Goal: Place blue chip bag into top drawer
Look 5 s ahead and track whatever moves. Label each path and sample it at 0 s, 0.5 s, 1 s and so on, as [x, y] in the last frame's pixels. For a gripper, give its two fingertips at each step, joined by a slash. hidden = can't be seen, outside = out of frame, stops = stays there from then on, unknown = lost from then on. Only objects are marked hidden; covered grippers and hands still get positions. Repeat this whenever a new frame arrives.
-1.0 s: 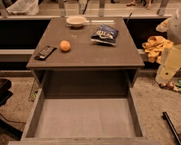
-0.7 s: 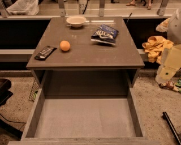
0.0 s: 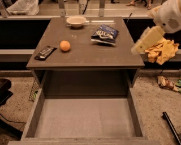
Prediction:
blue chip bag: [105, 35] [105, 35] [105, 35] [105, 35] [105, 35] [105, 35] [103, 36] [93, 36] [92, 35] [94, 34] [100, 31]
robot gripper: [135, 54]/[132, 50] [121, 30]/[120, 27] [114, 14]/[113, 12] [109, 17]/[108, 15] [103, 23]/[102, 21] [99, 29]/[99, 27] [94, 34]/[94, 31] [88, 33]/[88, 30] [89, 32]/[89, 31] [91, 31]/[91, 30] [97, 27]/[97, 26]

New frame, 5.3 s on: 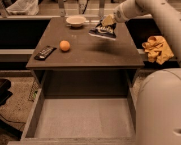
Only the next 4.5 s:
blue chip bag: [104, 29] [113, 32] [114, 57] [124, 68] [134, 80] [123, 83] [101, 90] [100, 90] [99, 93] [99, 95]
robot gripper: [101, 25]/[101, 23] [111, 27]/[110, 25] [112, 50]/[113, 48] [121, 63]/[123, 59] [131, 75]/[132, 69] [120, 79]/[121, 72] [97, 86]/[99, 79] [96, 86]/[98, 79] [95, 87]/[97, 78] [94, 87]/[98, 76]

